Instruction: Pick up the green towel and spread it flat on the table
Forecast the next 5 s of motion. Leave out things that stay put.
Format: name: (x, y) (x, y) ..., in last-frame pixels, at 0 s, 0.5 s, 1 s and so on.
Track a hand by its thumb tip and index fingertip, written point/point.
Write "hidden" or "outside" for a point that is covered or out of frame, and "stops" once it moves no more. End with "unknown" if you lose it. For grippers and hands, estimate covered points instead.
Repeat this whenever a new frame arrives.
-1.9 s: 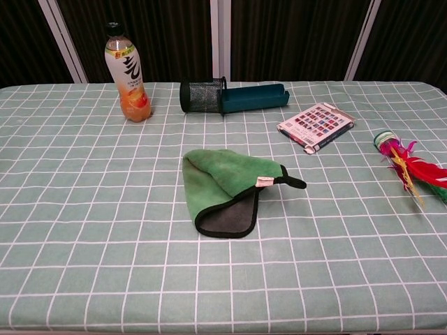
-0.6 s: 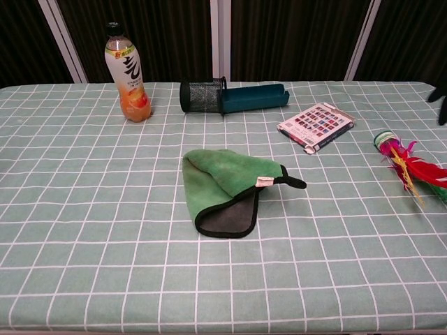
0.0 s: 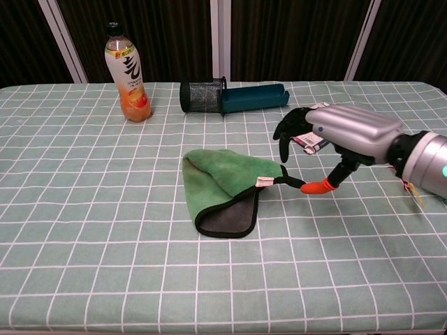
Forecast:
green towel with grey back: (229, 188) (226, 188) (224, 188) (219, 177) (198, 147) (199, 92) (173, 114) (161, 117) (150, 102) (150, 102) (152, 106)
left robot hand: outside outside outside outside (42, 126)/(31, 96) (50, 131)/(39, 105) (71, 124)/(74, 116) (106, 131)/(107, 124) (138, 143)/(131, 129) (138, 157)/(129, 137) (117, 151)/(125, 126)
right robot hand: (302, 189)/(284, 161) (274, 178)/(260, 162) (257, 161)/(248, 151) (227, 122)/(218, 111) (191, 61)/(181, 47) outside (135, 50)/(126, 36) (123, 39)/(115, 25) (112, 18)/(104, 7) (114, 15)/(106, 4) (132, 12)/(124, 1)

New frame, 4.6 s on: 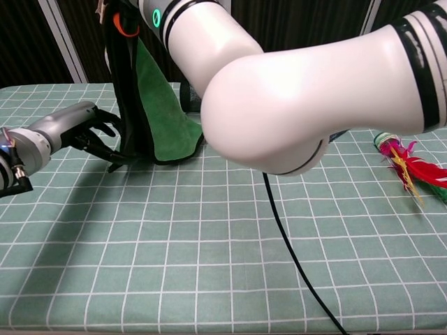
green towel with grey back: (151, 103) (152, 106) (162, 90) (164, 70) (160, 87) (167, 150) (188, 186) (199, 199) stops
left robot hand: (137, 160)/(127, 138) (112, 149)/(124, 124) (93, 101)/(102, 77) (78, 58)/(83, 33) (70, 76)/(82, 50) (74, 159)/(96, 130) (81, 221)/(113, 170) (68, 234)/(107, 166) (71, 208)/(99, 163) (94, 184)/(107, 178) (123, 187)/(128, 196)
right robot hand: (115, 15)/(107, 4) (136, 11)/(129, 0) (182, 4)/(173, 0) (210, 0)/(200, 0) outside (259, 121)/(254, 107) (289, 203)/(265, 164) (309, 254)/(271, 185) (320, 201)/(288, 130) (333, 119)/(309, 54) (351, 116)/(331, 53)

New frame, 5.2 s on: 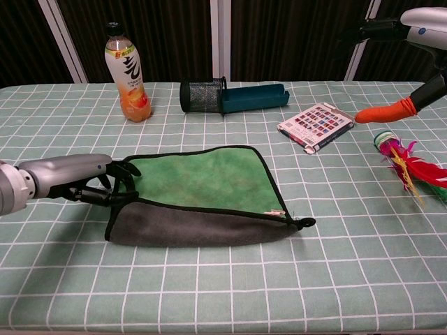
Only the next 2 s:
green towel with grey back: (199, 199) (199, 200) (200, 203) (199, 221) (199, 221)
left robot hand: (129, 200)/(133, 196) (132, 230)/(138, 198) (126, 258)/(133, 236) (115, 296)/(139, 271) outside

